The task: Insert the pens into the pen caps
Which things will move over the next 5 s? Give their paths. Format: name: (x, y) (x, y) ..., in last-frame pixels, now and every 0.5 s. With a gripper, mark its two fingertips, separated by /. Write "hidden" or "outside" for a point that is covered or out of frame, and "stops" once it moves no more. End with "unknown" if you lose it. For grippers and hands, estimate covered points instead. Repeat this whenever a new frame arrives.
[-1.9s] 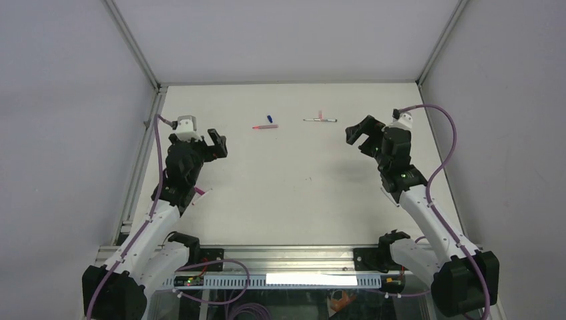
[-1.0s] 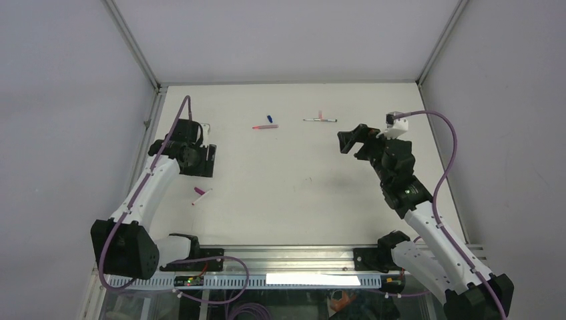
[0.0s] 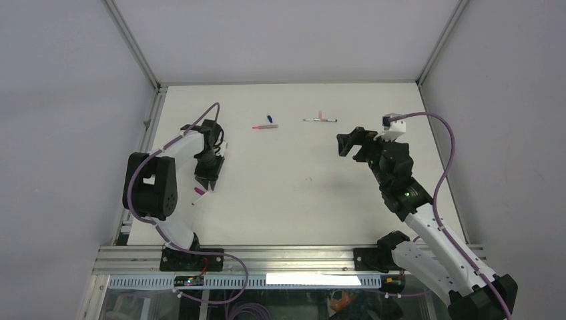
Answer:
white pen with red end: (203, 196) (203, 196) (210, 201) (205, 202) (242, 177) (262, 164) stops
magenta pen cap: (199, 191) (199, 191) (199, 191) (199, 191) hidden hidden (199, 191) (199, 191) (199, 191) (198, 190) (214, 180)
robot's left gripper: (208, 188)/(213, 189) (206, 191)/(211, 192) (209, 192)/(213, 193) (210, 194)/(211, 195) (249, 163)/(249, 163) (264, 156)/(269, 157) (230, 149)/(255, 149) (195, 192)/(209, 177) (193, 201)/(201, 189) (196, 196)/(200, 191) (207, 180)/(208, 179)

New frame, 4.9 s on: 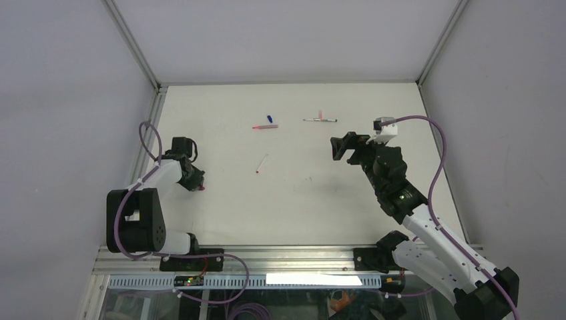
magenta pen cap: (199, 187) (250, 161) (284, 151) (293, 162) (292, 170) stops
robot's left gripper: (200, 188)/(201, 187) (250, 143)/(251, 142) (284, 152)/(285, 153) (293, 164)/(293, 165) (294, 165)/(295, 174) (256, 116)/(269, 130) (250, 147)/(264, 155) (251, 148)/(265, 156) (251, 151)/(265, 159) (254, 158)/(266, 164) (254, 165)/(263, 170)
robot's right gripper: (333, 138)/(358, 138) (332, 138)/(357, 138) (334, 138)/(359, 138) (336, 138)/(361, 138) (342, 136)/(368, 140) (388, 134)/(410, 151) (392, 169)/(400, 181) (393, 177)/(399, 185) (394, 182)/(397, 187) (395, 182)/(396, 182) (393, 180)/(393, 181)

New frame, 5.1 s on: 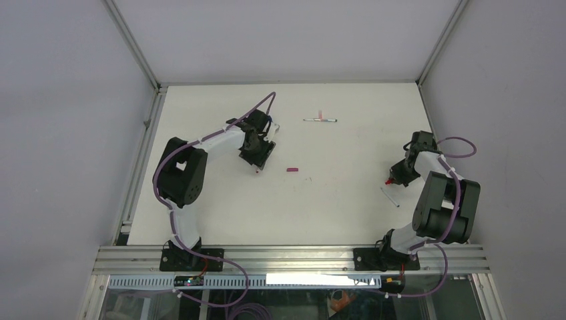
white pen with red end: (262, 164) (262, 163) (260, 162) (262, 162) (273, 151) (284, 154) (290, 157) (294, 156) (295, 152) stops
red pen cap: (389, 181) (389, 181) (388, 183) (385, 179) (382, 169) (360, 141) (332, 130) (311, 130) (302, 137) stops
robot's left gripper: (253, 164)/(263, 169) (257, 164)/(262, 167) (260, 166)/(261, 166) (262, 167)/(262, 167) (272, 155)/(273, 155) (283, 157)/(283, 158) (289, 161)/(289, 161) (294, 159)/(295, 159) stops
robot's right gripper: (393, 180)/(393, 180) (392, 180)/(393, 180) (391, 181)/(392, 182) (388, 179)/(388, 179) (386, 167)/(386, 168) (364, 137)/(364, 138) (329, 125)/(330, 125) (309, 122)/(310, 122) (302, 130)/(302, 130) stops

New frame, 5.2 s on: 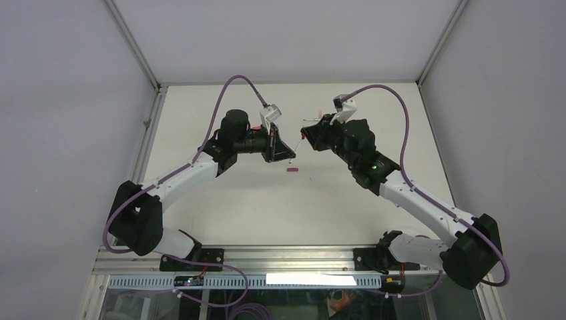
white pen with red end: (295, 151) (295, 151) (294, 150) (295, 148) (298, 145) (295, 147) (294, 146) (293, 147) (293, 170) (293, 188) (296, 166)
red pen cap: (303, 136) (301, 136) (299, 138) (301, 135) (302, 134) (299, 135) (299, 135) (297, 138) (296, 159) (295, 177) (299, 156)
robot's left gripper: (295, 154)/(296, 154) (294, 153)/(295, 154) (293, 153)/(294, 153) (295, 150)/(295, 150) (297, 147)/(297, 147) (295, 148)/(296, 148) (293, 147)/(294, 148) (292, 148)/(293, 149) (287, 125)/(287, 125) (285, 115)/(286, 116) (280, 155)/(289, 165)
robot's right gripper: (304, 129)/(304, 129) (302, 130)/(303, 130) (301, 131)/(301, 131) (302, 130)/(303, 130) (304, 128)/(305, 128) (301, 130)/(302, 130) (301, 131)/(302, 131) (299, 133)/(300, 133) (294, 163)/(294, 163) (296, 175)/(296, 175) (301, 148)/(302, 148)

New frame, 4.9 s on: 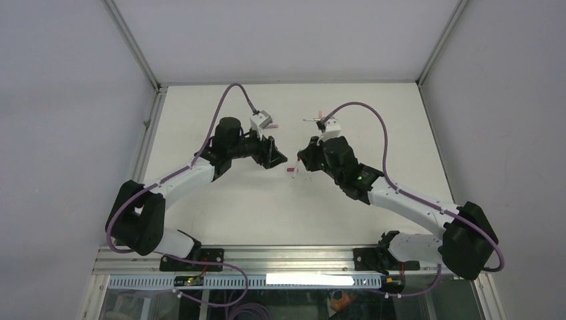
white pen with red end: (296, 168) (295, 163) (295, 160) (294, 159) (290, 159) (286, 157) (282, 156) (279, 154) (278, 151) (272, 152) (241, 177)
red pen cap: (299, 158) (299, 152) (299, 149) (298, 149) (294, 149) (290, 147) (286, 146) (284, 144) (281, 141) (275, 143) hidden
robot's left gripper: (278, 148)/(288, 158) (293, 157)/(301, 171) (299, 167)/(300, 167) (299, 166)/(299, 167) (292, 166)/(293, 167) (288, 164)/(289, 165) (284, 163)/(285, 164) (283, 161)/(284, 162) (285, 154)/(286, 155) (274, 165)/(275, 166) (235, 184)/(242, 182)
robot's right gripper: (301, 153)/(301, 153) (300, 146)/(301, 146) (300, 145)/(301, 145) (300, 143)/(300, 143) (296, 146)/(296, 146) (292, 145)/(292, 145) (287, 144)/(287, 144) (284, 142)/(284, 142) (278, 139)/(289, 139) (346, 117)/(374, 122) (384, 169)/(408, 182)

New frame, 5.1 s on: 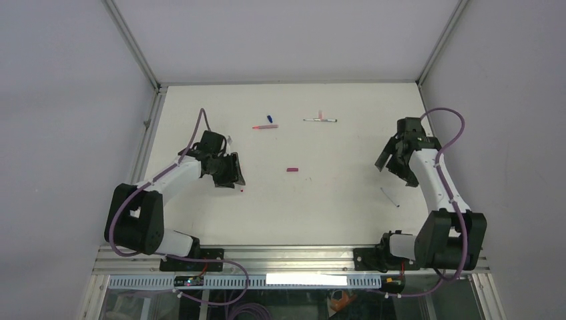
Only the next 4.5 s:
white pen with blue end: (390, 197) (390, 197) (390, 197) (390, 197) (390, 197) (390, 198) (387, 193) (362, 151) (333, 148) (321, 153)
robot's left gripper: (234, 186)/(244, 183) (230, 180)/(251, 173) (231, 175)/(253, 168) (230, 166)/(251, 160) (230, 167)/(252, 160) (230, 167)/(251, 160) (230, 168)/(251, 161) (229, 163)/(250, 158) (225, 157)/(247, 153) (225, 160)/(246, 158)
robot's right gripper: (383, 170)/(407, 183) (372, 180)/(386, 197) (379, 176)/(377, 196) (391, 189)/(382, 204) (395, 186)/(387, 197) (387, 189)/(380, 198) (383, 197)/(383, 197) (363, 143)/(363, 143) (322, 155)/(322, 155) (311, 155)/(311, 155)

